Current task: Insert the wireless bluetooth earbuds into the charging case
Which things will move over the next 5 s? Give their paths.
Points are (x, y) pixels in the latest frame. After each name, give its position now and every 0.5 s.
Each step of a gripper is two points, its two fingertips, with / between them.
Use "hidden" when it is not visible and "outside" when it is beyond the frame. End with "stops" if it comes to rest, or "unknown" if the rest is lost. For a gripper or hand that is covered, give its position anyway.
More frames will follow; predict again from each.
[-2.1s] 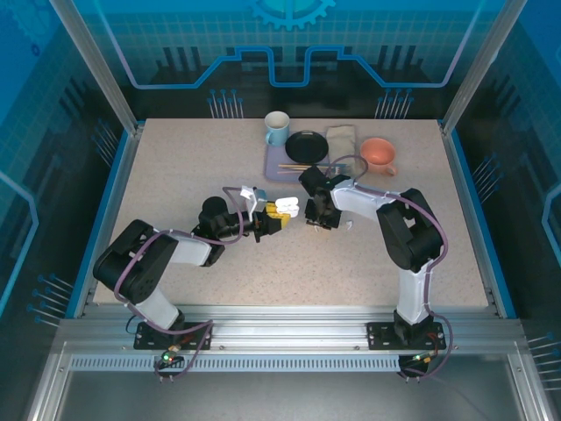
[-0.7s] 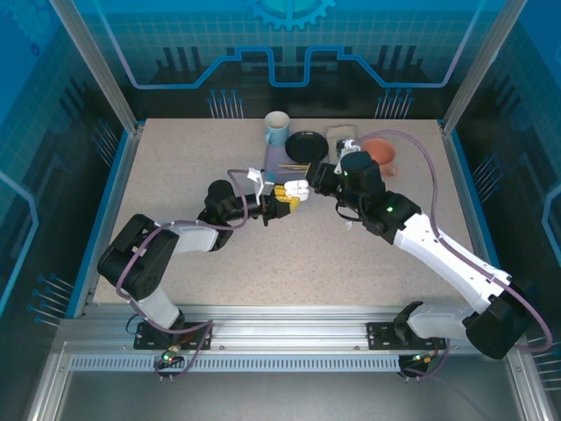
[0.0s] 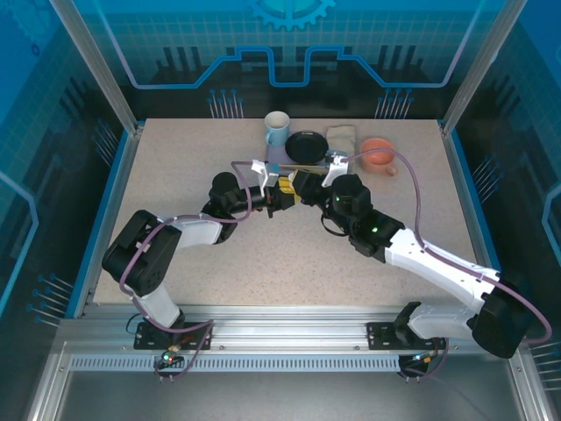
robot's right gripper: (298, 172)/(304, 172) (298, 170)/(304, 170) (295, 170)/(301, 170) (296, 169)/(301, 169) (299, 167)/(305, 168) (298, 166)/(304, 166) (295, 169)/(301, 169) (297, 172)/(303, 172) (298, 175)/(303, 175) (291, 178)/(301, 176) (286, 174)/(307, 173)

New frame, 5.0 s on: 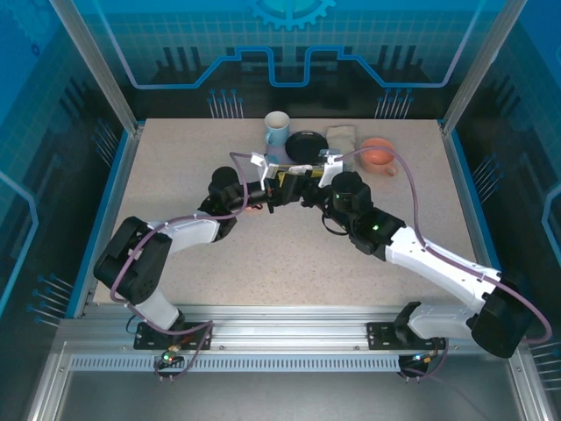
white charging case: (301, 173) (300, 174) (300, 174) (300, 174) (300, 174) (300, 176) (298, 182) (294, 191) (289, 199) stops
white earbud: hidden hidden (294, 178) hidden hidden hidden hidden (288, 196) (284, 201) stops
robot's left gripper: (301, 181)/(303, 185) (301, 180)/(303, 184) (301, 180)/(303, 185) (301, 180)/(303, 185) (301, 181)/(303, 186) (303, 183)/(305, 188) (303, 184)/(304, 189) (295, 195)/(297, 201) (289, 203)/(291, 209) stops
robot's right gripper: (286, 174)/(307, 173) (303, 165)/(322, 170) (292, 172)/(309, 177) (280, 185)/(297, 190) (278, 184)/(296, 189) (284, 175)/(301, 181) (296, 168)/(314, 174) (345, 191)/(366, 199) (345, 216)/(361, 217) (342, 220)/(357, 220) (343, 222)/(357, 223)

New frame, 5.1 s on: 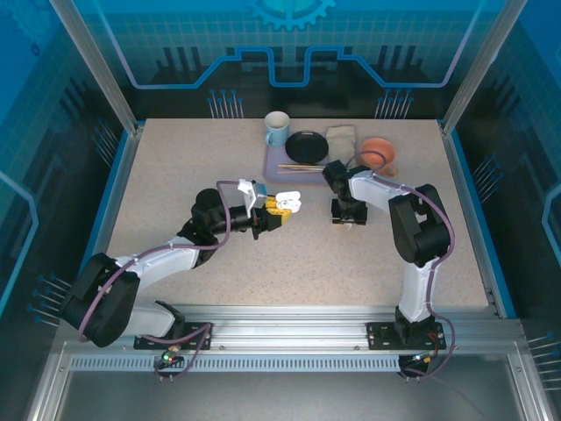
white charging case: (288, 202) (288, 202) (288, 202) (289, 201) (290, 201) (291, 201) (293, 199) (296, 189) (298, 183) stops
white earbud: (283, 204) (283, 204) (283, 204) (284, 204) (285, 203) (285, 204) (288, 202) (291, 192) (292, 186) stops
robot's left gripper: (288, 206)/(290, 211) (288, 206)/(290, 211) (288, 206)/(290, 212) (288, 206)/(290, 211) (289, 205)/(291, 211) (289, 205)/(291, 211) (292, 205)/(294, 210) (296, 195)/(298, 200) (298, 188)/(300, 193) stops
robot's right gripper: (343, 222)/(357, 223) (343, 222)/(354, 224) (344, 223)/(353, 224) (344, 222)/(356, 225) (345, 222)/(352, 224) (351, 212)/(358, 214) (337, 183)/(344, 185) (309, 168)/(318, 167) (299, 177)/(307, 173) (305, 174)/(312, 170) (306, 177)/(313, 174)

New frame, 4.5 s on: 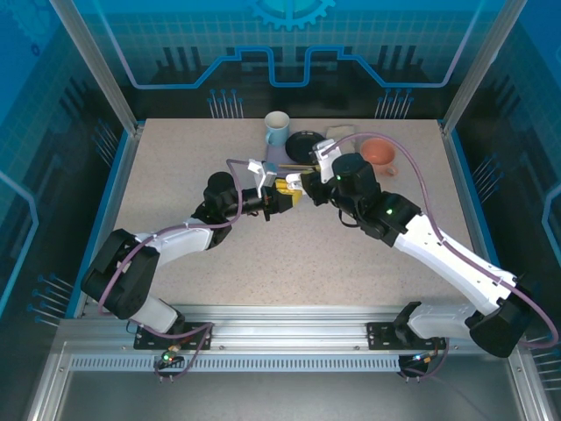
white charging case: (298, 182) (299, 181) (299, 181) (299, 181) (299, 183) (300, 185) (301, 187) (303, 189) (305, 192) (307, 195) (309, 202)
robot's left gripper: (298, 188)/(300, 193) (299, 187)/(301, 192) (299, 187)/(301, 192) (299, 188)/(301, 193) (299, 188)/(301, 193) (299, 187)/(301, 192) (301, 191)/(302, 196) (303, 190)/(304, 196) (306, 189)/(308, 194) (305, 191)/(307, 195) (307, 209)/(311, 211)
robot's right gripper: (306, 173)/(313, 170) (306, 177)/(313, 174) (306, 177)/(312, 175) (303, 180)/(310, 177) (299, 183)/(313, 176) (301, 163)/(322, 157) (308, 152)/(327, 152) (288, 165)/(303, 166) (289, 176)/(301, 174) (317, 173)/(334, 175) (345, 189)/(364, 195)

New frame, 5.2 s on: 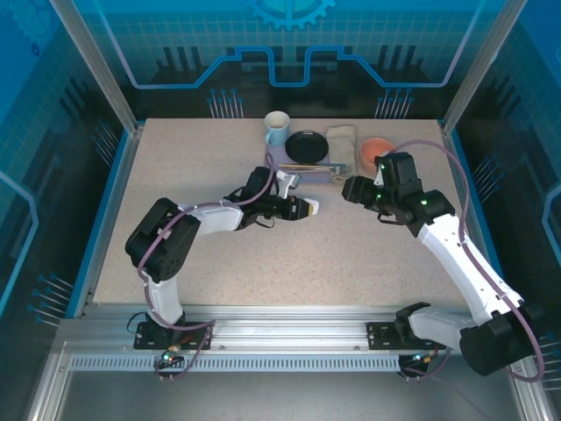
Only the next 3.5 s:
white charging case: (309, 206) (307, 213) (303, 219) stops
robot's left gripper: (307, 210)/(311, 210) (305, 216)/(309, 216) (297, 224)/(309, 222) (273, 214)/(300, 212) (229, 174)/(260, 185) (185, 203)/(216, 206) (190, 203)/(218, 206) (184, 195)/(212, 196)
robot's right gripper: (348, 189)/(367, 196) (354, 191)/(374, 199) (359, 191)/(378, 199) (362, 192)/(391, 205) (385, 198)/(419, 205) (378, 200)/(409, 201) (366, 199)/(396, 197) (366, 198)/(396, 195)

